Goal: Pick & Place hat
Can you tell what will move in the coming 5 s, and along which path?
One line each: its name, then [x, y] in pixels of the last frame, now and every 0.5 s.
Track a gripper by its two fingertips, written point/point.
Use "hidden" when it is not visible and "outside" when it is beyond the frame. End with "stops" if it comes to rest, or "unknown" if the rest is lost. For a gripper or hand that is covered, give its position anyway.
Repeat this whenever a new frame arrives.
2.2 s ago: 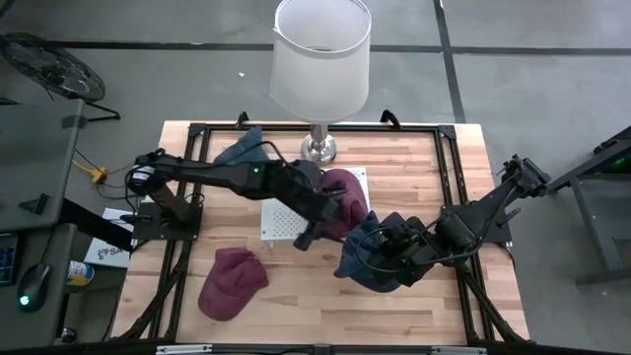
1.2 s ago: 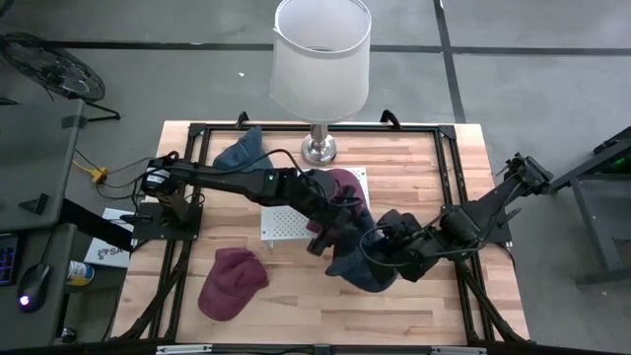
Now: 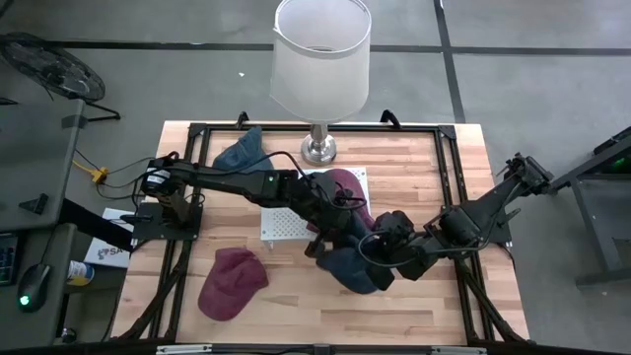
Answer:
blue cap: [353, 253] [351, 251] [317, 247] [304, 231] [290, 215] [282, 207] [283, 207] [286, 207] [289, 201] stops
robot's left gripper: [358, 239]/[356, 243] [358, 241]/[358, 242] [326, 238]/[325, 239] [290, 215]/[289, 216] [287, 201]/[286, 202] [286, 188]/[285, 188] [286, 191]/[285, 192] [287, 190]/[287, 190] [285, 180]/[284, 181] [287, 178]/[285, 181] [287, 177]/[281, 186]
robot's right gripper: [361, 249]/[361, 249] [360, 252]/[363, 246] [371, 241]/[374, 230] [371, 240]/[375, 229] [370, 238]/[375, 226] [370, 234]/[375, 223] [370, 233]/[375, 222] [370, 233]/[375, 222] [370, 233]/[375, 222] [371, 237]/[376, 226] [372, 240]/[376, 229]

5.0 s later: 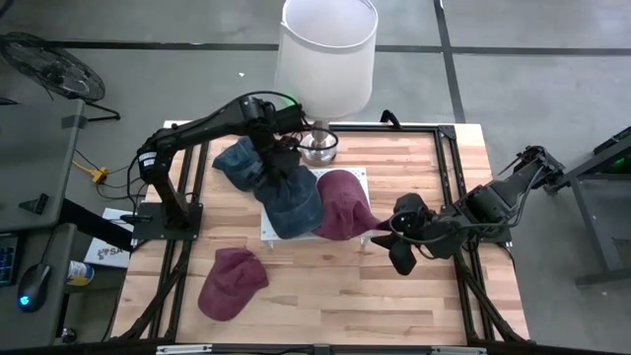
robot's left gripper: [287, 177]/[281, 186] [287, 179]/[281, 188] [286, 178]/[279, 187] [280, 182]/[276, 193] [264, 200]/[261, 211] [241, 223]/[241, 235] [230, 243]/[235, 254] [224, 258]/[232, 267] [232, 265]/[241, 272] [231, 262]/[239, 269] [231, 264]/[246, 275]

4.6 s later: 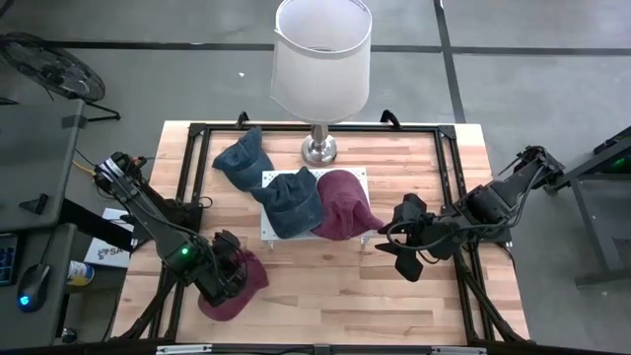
maroon cap: [232, 283] [232, 283] [232, 283] [232, 283] [231, 285] [231, 287] [230, 290] [237, 297] [253, 301] [278, 295] [307, 284]
robot's left gripper: [232, 262]/[240, 269] [231, 264]/[247, 276] [230, 265]/[248, 276] [227, 268]/[244, 278] [229, 273]/[245, 281] [231, 279]/[241, 283] [234, 283]/[235, 283] [241, 289]/[241, 289] [262, 302]/[262, 303] [301, 292]/[301, 292] [326, 278]/[326, 278]

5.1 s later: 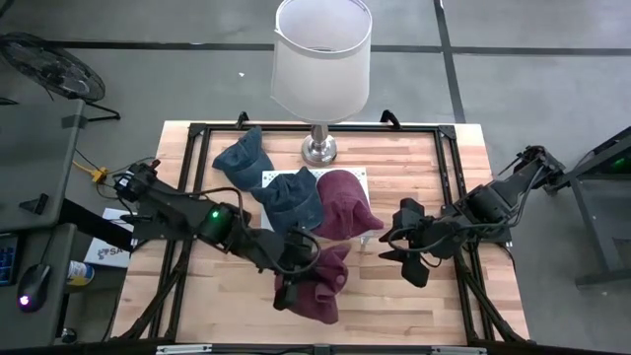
maroon cap: [313, 282] [310, 272] [299, 240] [299, 217] [302, 212] [301, 214] [300, 216] [299, 218] [296, 222] [294, 226] [293, 231]
robot's left gripper: [326, 277]/[326, 278] [317, 267]/[317, 267] [304, 239]/[304, 239] [305, 211]/[305, 212] [304, 208]/[304, 209] [304, 210]/[304, 211] [305, 210]/[305, 211] [306, 211]/[306, 212] [308, 213]/[308, 213] [309, 214]/[309, 215] [309, 217]/[309, 223]
robot's right gripper: [380, 256]/[380, 243] [368, 253]/[368, 239] [350, 231]/[350, 213] [326, 237]/[327, 218] [308, 232]/[309, 214] [301, 227]/[301, 210] [309, 222]/[310, 206] [305, 219]/[305, 203] [310, 220]/[310, 208] [310, 220]/[310, 219] [309, 225]/[309, 223]

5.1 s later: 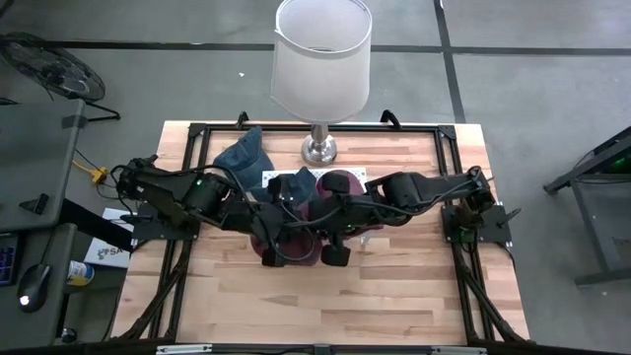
maroon cap: [293, 232] [294, 231] [298, 226] [310, 206] [332, 205] [332, 205] [333, 199] [333, 192] [332, 183] [331, 185] [315, 199]
robot's left gripper: [309, 218]/[308, 225] [310, 212]/[309, 232] [296, 197]/[296, 218] [266, 182]/[270, 201] [255, 188]/[260, 209] [266, 202]/[269, 222] [287, 217]/[287, 232] [268, 185]/[272, 190] [261, 185]/[262, 186] stops
robot's right gripper: [309, 225]/[309, 223] [310, 224]/[310, 222] [312, 222]/[312, 220] [331, 195]/[332, 194] [355, 199]/[357, 198] [356, 203]/[358, 202] [356, 201]/[357, 200] [354, 189]/[355, 188] [353, 176]/[354, 175] [352, 178]/[354, 177] [338, 196]/[339, 195]

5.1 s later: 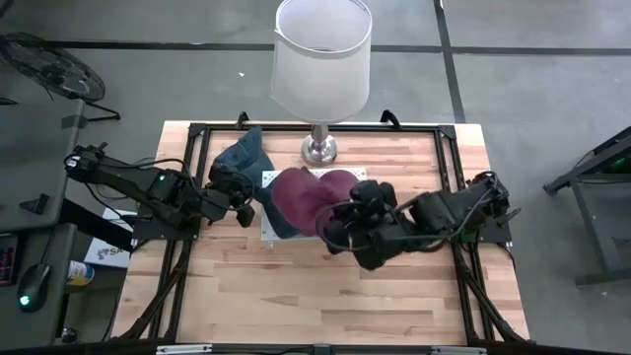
maroon cap: [311, 202] [312, 208] [319, 208] [330, 203] [331, 200] [333, 201] [334, 202] stops
robot's right gripper: [334, 204]/[336, 203] [329, 231]/[330, 230] [340, 208]/[341, 207] [342, 200]/[344, 199] [346, 198]/[347, 197] [347, 206]/[350, 204] [346, 209]/[359, 203] [344, 203]/[356, 196] [341, 201]/[353, 193] [336, 201]/[348, 193] [338, 201]/[347, 195]

